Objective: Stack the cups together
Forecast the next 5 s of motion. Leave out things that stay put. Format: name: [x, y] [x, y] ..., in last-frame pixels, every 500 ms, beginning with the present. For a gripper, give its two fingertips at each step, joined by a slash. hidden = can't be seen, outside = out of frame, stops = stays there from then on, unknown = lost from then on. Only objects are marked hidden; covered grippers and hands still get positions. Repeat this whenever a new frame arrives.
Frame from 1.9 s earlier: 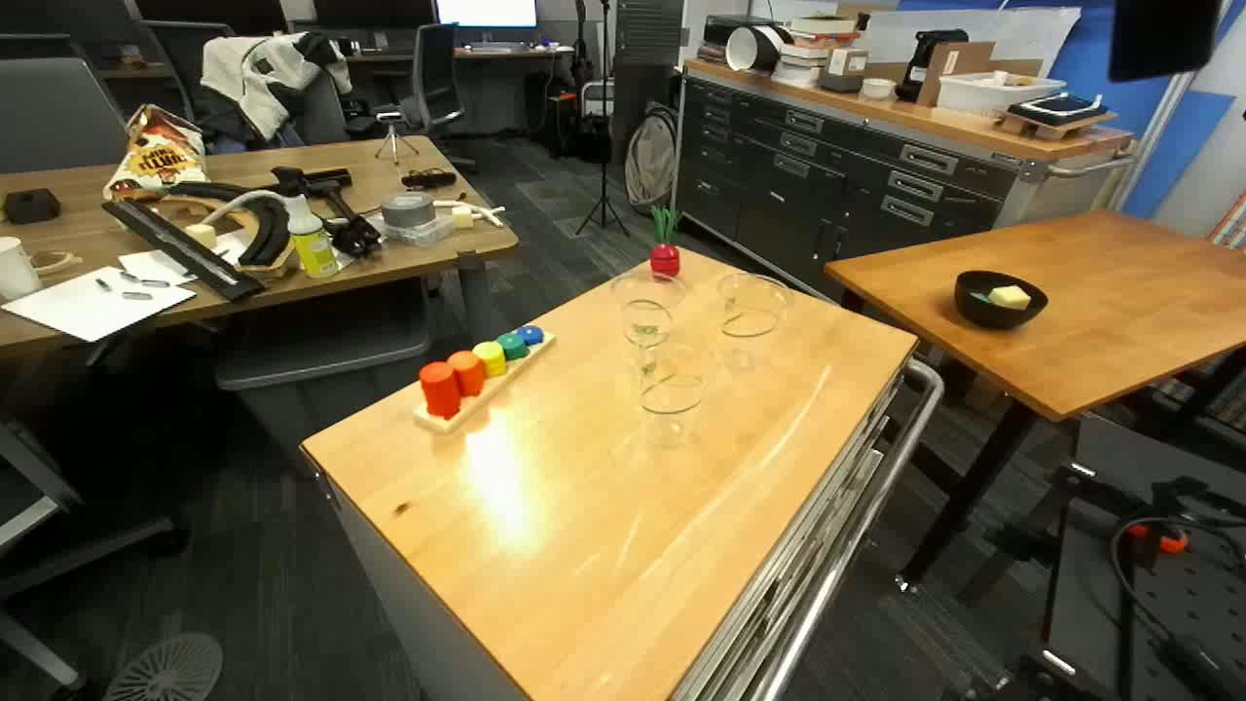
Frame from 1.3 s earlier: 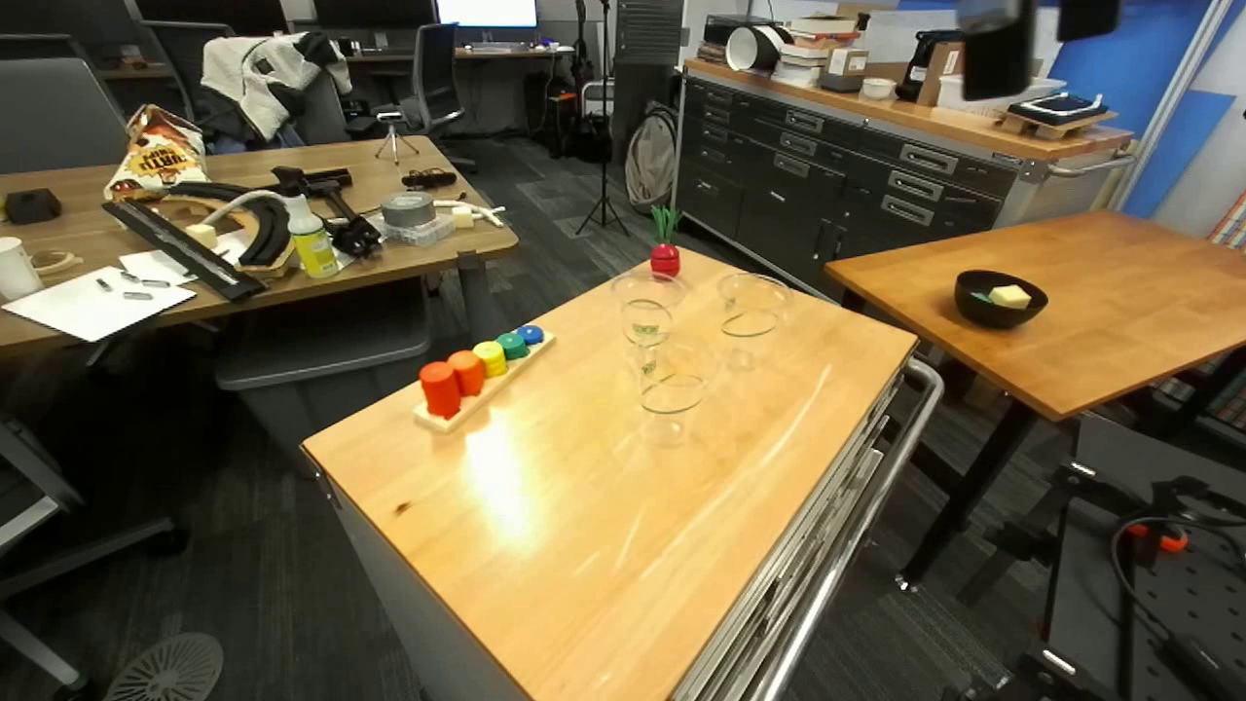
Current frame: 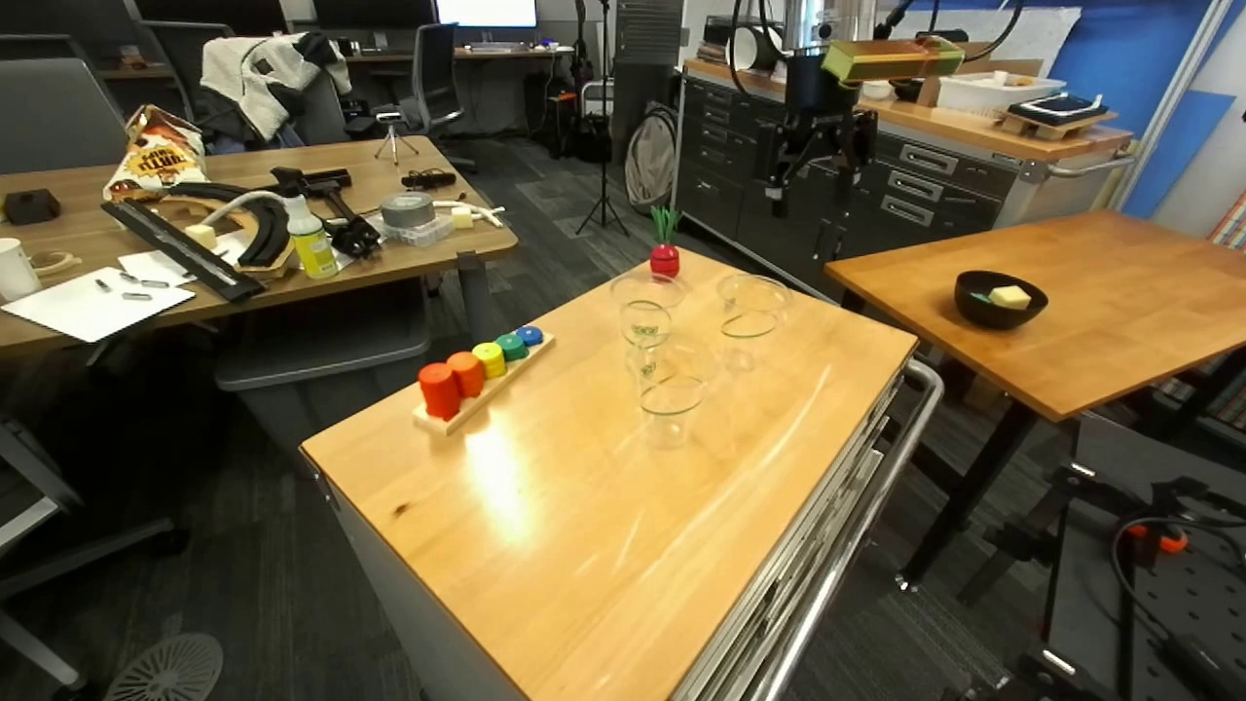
clear plastic cup with green stripe: [748, 321] [748, 321] [748, 321] [745, 321] [734, 315] [711, 246] [687, 177] [660, 222] [652, 276] [658, 313] [660, 323]
gripper: [838, 209]/[781, 222] [819, 265]/[765, 270] [803, 297]/[754, 300] [780, 313]/[762, 313] [765, 309]/[760, 308] [750, 255]/[744, 254] [724, 170]/[719, 169] [691, 201]/[686, 200] [685, 271]/[679, 270] [691, 289]/[666, 285] [703, 270]/[645, 258]

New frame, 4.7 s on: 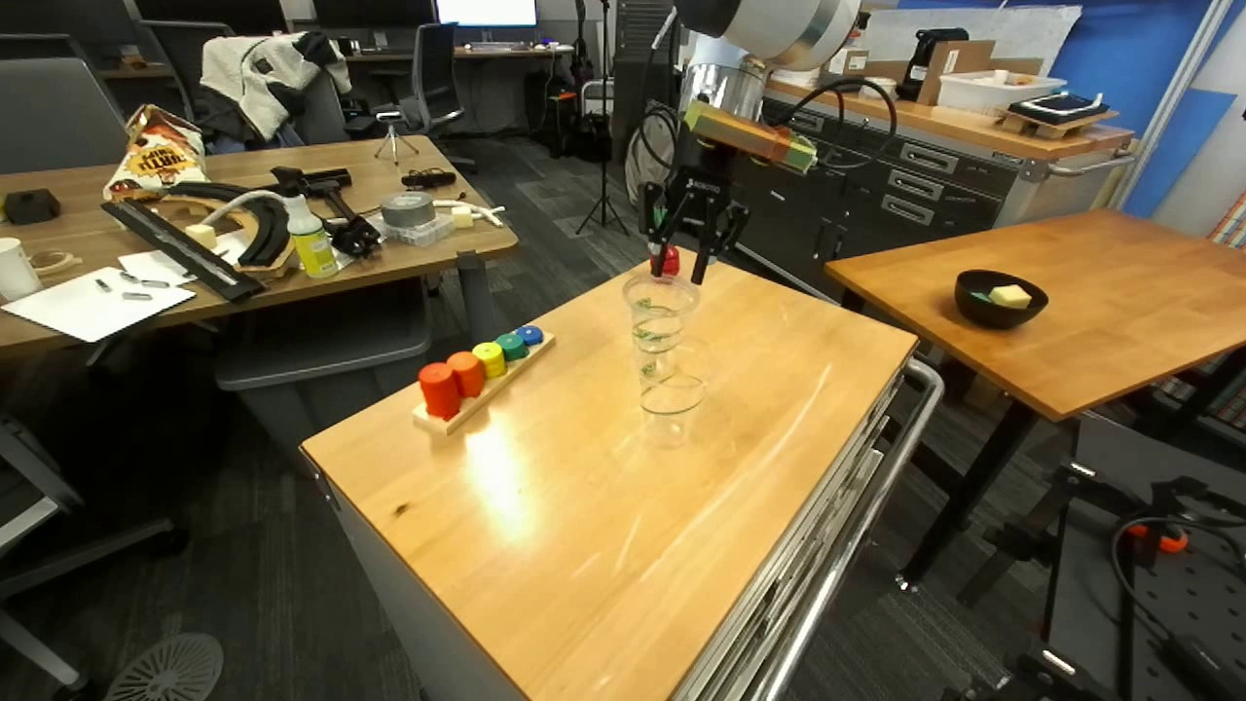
clear plastic cup with green stripe: [660, 323] [660, 323] [660, 323] [660, 323] [657, 322] [646, 319] [652, 277] [660, 214] [681, 174] [705, 232] [700, 290]
clear plastic cup with green stripe: [658, 331] [658, 331] [658, 331] [658, 331] [656, 331] [648, 329] [653, 288] [660, 226] [681, 187] [705, 244] [699, 301]
gripper: [695, 286]/[658, 279] [708, 260]/[645, 247] [737, 266]/[674, 262] [740, 296]/[676, 294] [714, 330]/[673, 327] [673, 333]/[669, 332] [682, 321]/[676, 321] [689, 234]/[682, 233] [726, 175]/[719, 174] [759, 235]/[752, 234] [730, 301]/[723, 301]

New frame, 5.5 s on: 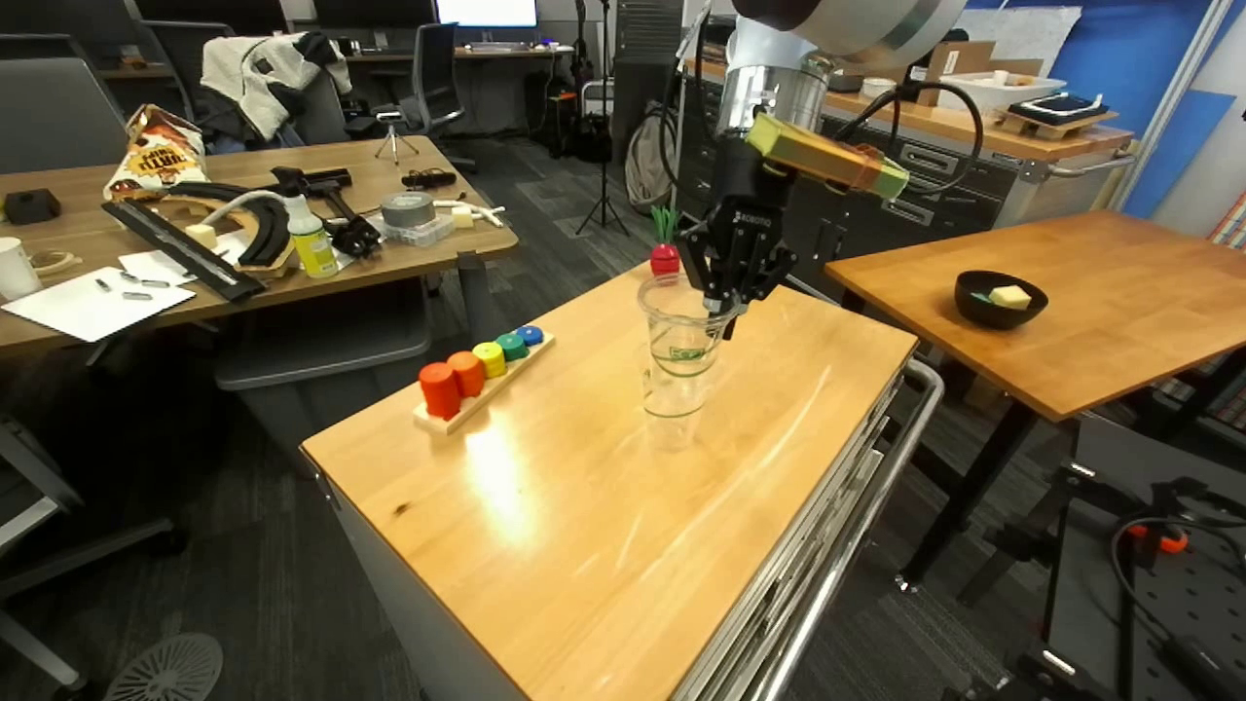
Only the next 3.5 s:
clear plastic cup with green stripe: [683, 337] [681, 359] [693, 372] [697, 369] [709, 367] [726, 366] stops
clear plastic cup with green stripe: [681, 347] [679, 368] [691, 380] [696, 376] [708, 373] [724, 372] stops
clear plastic cup with green stripe: [676, 391] [677, 394] [689, 389] [696, 385] [709, 381] [722, 380] stops
gripper: [721, 342]/[716, 341] [714, 364]/[702, 363] [729, 357]/[678, 353] [732, 333]/[666, 326] [736, 329]/[670, 322] [749, 326]/[684, 318] [754, 278]/[687, 272] [836, 200]/[765, 210]

